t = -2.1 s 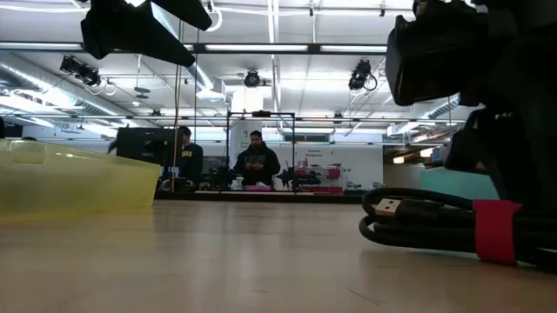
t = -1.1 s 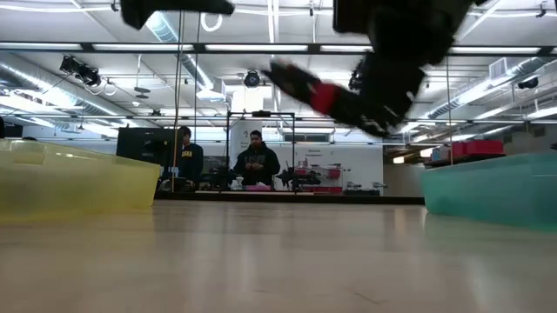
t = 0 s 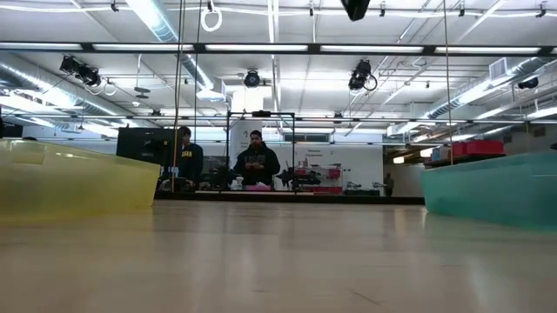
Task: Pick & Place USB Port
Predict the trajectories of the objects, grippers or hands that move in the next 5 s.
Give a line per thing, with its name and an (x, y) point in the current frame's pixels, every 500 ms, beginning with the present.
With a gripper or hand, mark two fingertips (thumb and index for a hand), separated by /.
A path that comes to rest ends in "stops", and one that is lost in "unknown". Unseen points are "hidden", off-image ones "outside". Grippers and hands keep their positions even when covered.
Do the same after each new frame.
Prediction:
black USB cable with red strap: hidden (133, 50) (77, 111) (59, 139) hidden hidden hidden hidden hidden hidden hidden
robot's left gripper: outside (164, 64)/(169, 61) (96, 122)/(102, 122) (85, 151)/(91, 150) (98, 135)/(123, 126) (114, 60)/(117, 34) (109, 105)/(109, 84) (118, 113)/(133, 103) (115, 88)/(127, 77) (117, 86)/(124, 69) (117, 92)/(125, 76)
robot's right gripper: outside (340, 11)/(339, 23) outside/(349, 6) (377, 45)/(375, 52) (387, 74)/(385, 78) (424, 73)/(422, 76) (414, 86)/(412, 89) (402, 87)/(400, 90) stops

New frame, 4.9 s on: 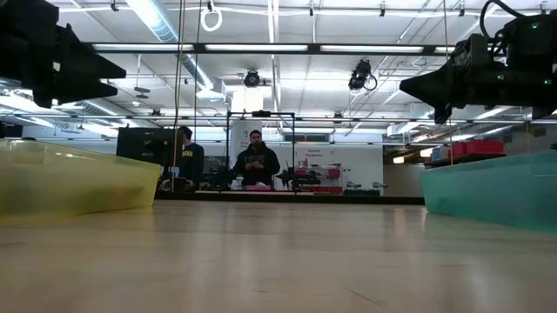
yellow plastic bin: (71, 179) (71, 179) (71, 179) (75, 179) (83, 180) stops
hand on the left: outside outside outside outside outside outside outside outside outside (320, 161)/(312, 166) (198, 132)/(188, 138)
hand on the right: outside outside outside outside outside outside outside outside (466, 143)/(471, 155) (365, 190)/(369, 199) (316, 196)/(322, 206)
robot's left gripper: (118, 89)/(125, 72) (78, 155)/(88, 145) (49, 174)/(54, 164) (70, 174)/(88, 149) (87, 164)/(111, 132) (104, 147)/(126, 114) (101, 132)/(118, 93) (139, 35)/outside (133, 27)/outside (128, 23)/outside (151, 68)/(124, 49)
robot's right gripper: (399, 84)/(399, 86) (399, 84)/(399, 86) (400, 84)/(399, 86) (420, 44)/(419, 46) outside/(453, 1) outside/(452, 3) stops

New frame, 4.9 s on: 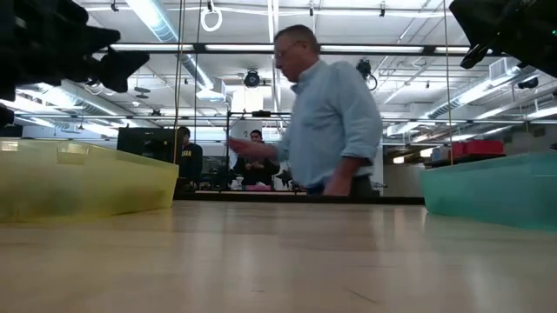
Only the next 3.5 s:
hand on the left: (231, 137)/(224, 143) (64, 111)/(47, 117) outside (65, 132)/(60, 138) (292, 154)/(299, 162) outside outside outside
hand on the right: (324, 197)/(330, 206) (283, 196)/(290, 203) (242, 184)/(248, 189) (248, 188)/(253, 194) (295, 194)/(300, 199) outside outside outside
robot's left gripper: (148, 56)/(119, 36) (152, 75)/(129, 56) stops

